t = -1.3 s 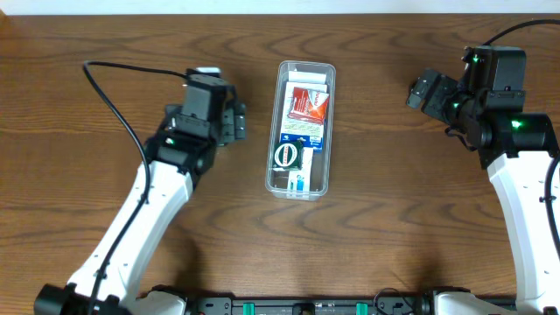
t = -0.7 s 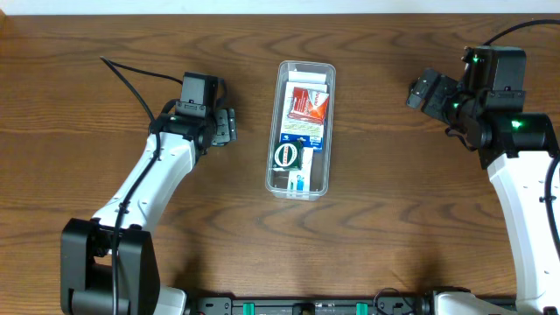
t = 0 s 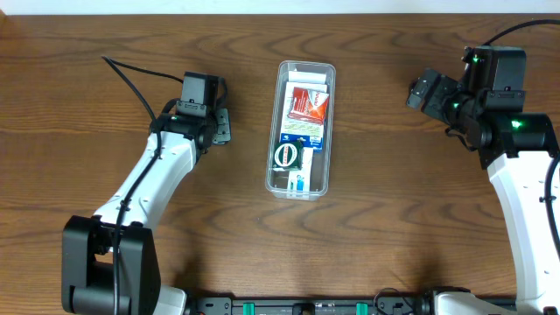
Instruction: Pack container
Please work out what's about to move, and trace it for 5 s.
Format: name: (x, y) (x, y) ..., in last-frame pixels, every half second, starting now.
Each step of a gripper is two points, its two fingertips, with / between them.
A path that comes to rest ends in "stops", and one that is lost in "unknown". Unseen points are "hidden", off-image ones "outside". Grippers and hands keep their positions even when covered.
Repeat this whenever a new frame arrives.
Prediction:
robot's left gripper: (212, 111)/(223, 111) (217, 104)/(228, 104) (279, 113)/(291, 116) (314, 116)/(325, 120) (313, 115)/(332, 120) (310, 107)/(342, 116) (279, 107)/(315, 116) (168, 120)/(221, 118) (172, 124)/(223, 124) (123, 114)/(178, 104) (133, 160)/(180, 151)

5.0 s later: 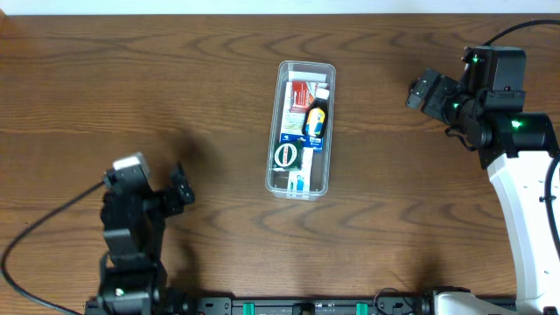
robot's left gripper: (134, 162)/(181, 153) (143, 180)/(188, 174) stops
robot's right gripper: (413, 83)/(453, 104) (413, 83)/(453, 104) (413, 83)/(453, 104) (413, 83)/(453, 104) (418, 100)/(462, 118) (418, 177)/(463, 184) (412, 190)/(456, 195) stops

